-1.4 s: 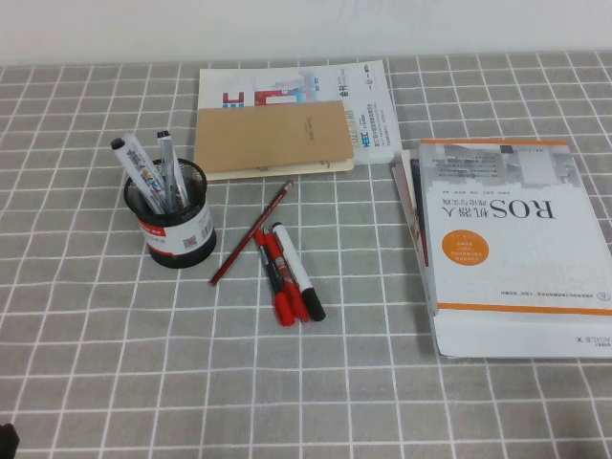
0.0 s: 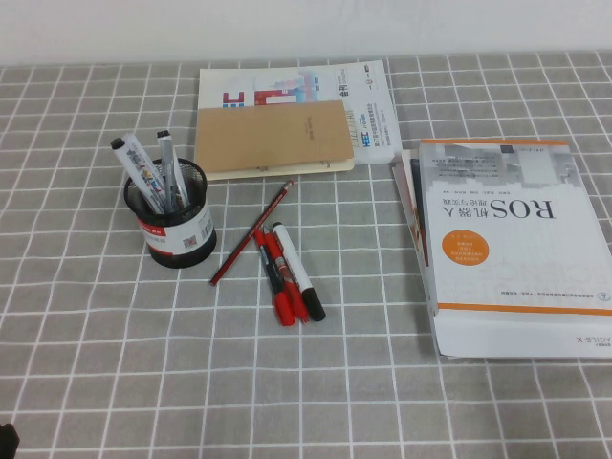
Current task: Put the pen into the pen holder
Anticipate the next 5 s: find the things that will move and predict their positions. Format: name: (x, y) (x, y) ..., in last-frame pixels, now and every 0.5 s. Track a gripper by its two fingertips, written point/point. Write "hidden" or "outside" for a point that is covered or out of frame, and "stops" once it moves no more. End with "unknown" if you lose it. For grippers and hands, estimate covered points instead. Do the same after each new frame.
white marker with black cap: (298, 272) (298, 272) (298, 272) (298, 272) (298, 272) (299, 272) (297, 280) (283, 240) (203, 102) (125, 129) (140, 186)
black pen with red cap: (274, 277) (274, 277) (274, 277) (274, 277) (274, 277) (264, 280) (257, 284) stops
red pen: (286, 275) (286, 275) (286, 275) (286, 275) (286, 275) (275, 278) (270, 283) stops
dark red pencil: (251, 232) (251, 232) (251, 232) (251, 232) (251, 232) (251, 231) (243, 228) stops
robot's right gripper: outside outside (600, 382)/(600, 382) (389, 287)/(389, 287) (303, 268)/(330, 253) (296, 278)/(318, 265) (293, 283)/(301, 279) (295, 273)/(304, 270) (187, 127)/(197, 122) (122, 150)/(135, 143) (140, 164)/(148, 159)

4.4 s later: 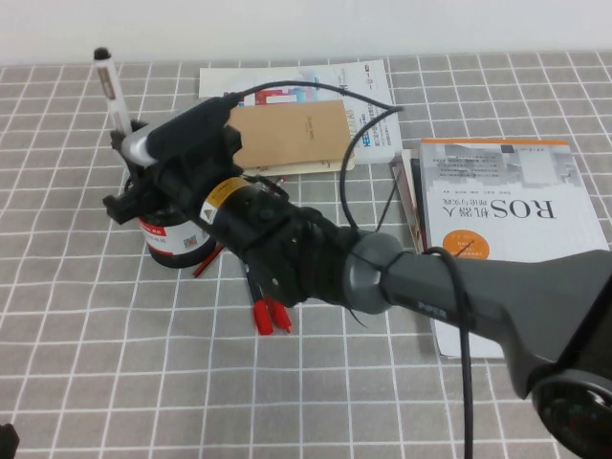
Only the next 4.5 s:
white marker with black cap: (121, 115) (140, 185) (140, 191) stops
robot's right gripper: (123, 138)/(132, 133) (134, 168)/(154, 155) (222, 163)/(222, 163) (425, 204)/(425, 204) (591, 327)/(591, 327) outside outside outside stops

